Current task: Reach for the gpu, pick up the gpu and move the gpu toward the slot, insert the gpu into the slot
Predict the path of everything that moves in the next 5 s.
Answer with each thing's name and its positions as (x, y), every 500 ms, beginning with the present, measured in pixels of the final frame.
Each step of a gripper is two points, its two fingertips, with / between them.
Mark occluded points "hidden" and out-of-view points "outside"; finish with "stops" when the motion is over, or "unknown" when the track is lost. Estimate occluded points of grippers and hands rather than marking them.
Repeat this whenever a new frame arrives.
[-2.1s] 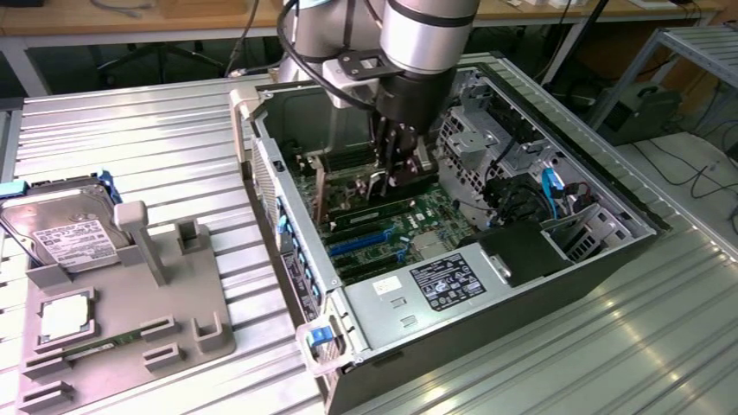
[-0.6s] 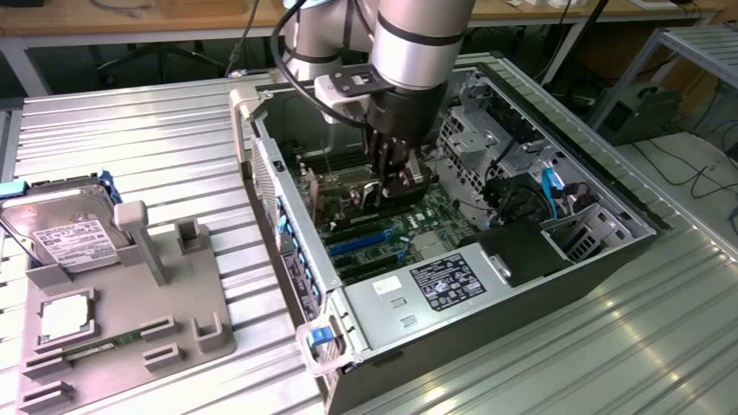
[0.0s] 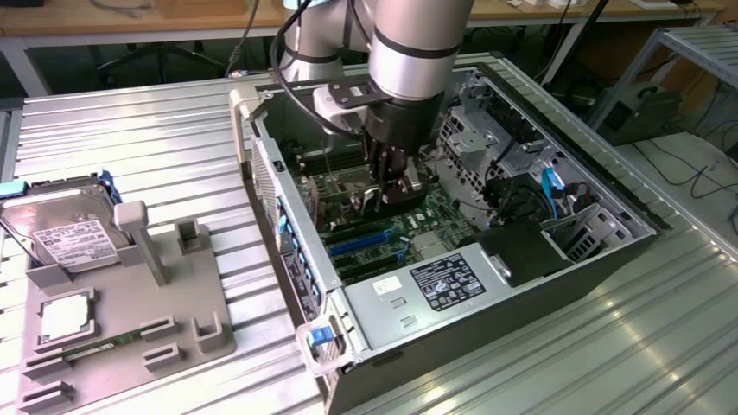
graphics card: (369, 203) (369, 204) (368, 205) (368, 209) (367, 211) (364, 217) (362, 220) stops
gripper: (378, 197)/(383, 206) (378, 199)/(383, 208) (378, 201)/(383, 211) (377, 204)/(382, 214) (377, 206)/(382, 216) (372, 215)/(377, 225) (364, 222)/(369, 231) stops

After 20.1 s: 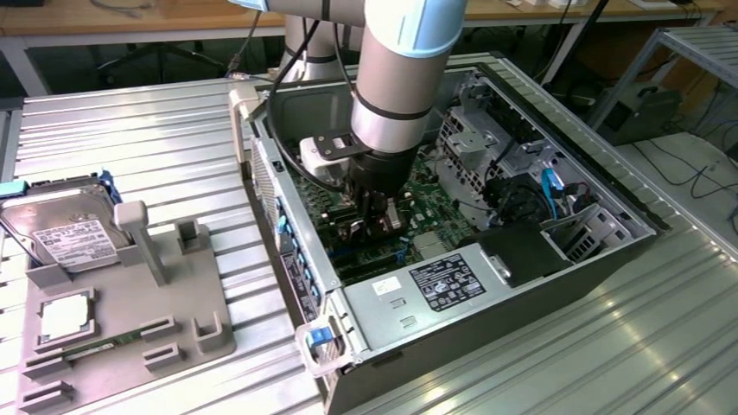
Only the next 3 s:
gripper: (361, 229)/(365, 238) (360, 226)/(366, 240) (361, 222)/(368, 235) (362, 215)/(369, 229) (364, 207)/(371, 221) (367, 213)/(368, 215) (368, 214)/(368, 214)

